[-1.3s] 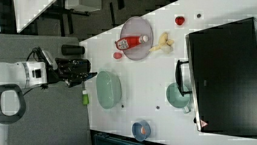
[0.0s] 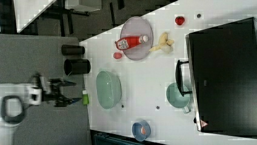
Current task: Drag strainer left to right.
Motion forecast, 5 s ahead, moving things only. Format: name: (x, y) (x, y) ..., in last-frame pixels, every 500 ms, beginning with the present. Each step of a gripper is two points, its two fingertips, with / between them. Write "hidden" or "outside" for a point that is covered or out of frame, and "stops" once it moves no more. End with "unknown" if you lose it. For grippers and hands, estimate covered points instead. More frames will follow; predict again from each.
green oval strainer: (108, 90) (108, 90) (108, 90) (109, 90) (112, 89) (117, 88) (125, 86) (135, 85) (144, 84) (148, 84) (151, 84)
black robot gripper: (76, 84)/(81, 99) (89, 88)/(92, 103) (101, 88)/(103, 102) (112, 86)/(114, 99) (114, 84)/(116, 98) (119, 82)/(120, 96) (129, 80)/(130, 95) (140, 78)/(142, 93) (151, 76)/(152, 93) (157, 75)/(158, 93) (154, 75)/(156, 93)

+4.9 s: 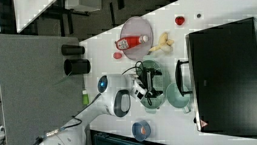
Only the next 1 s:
black robot gripper: (162, 74)/(163, 93) (128, 77)/(133, 96) (95, 81)/(102, 100)

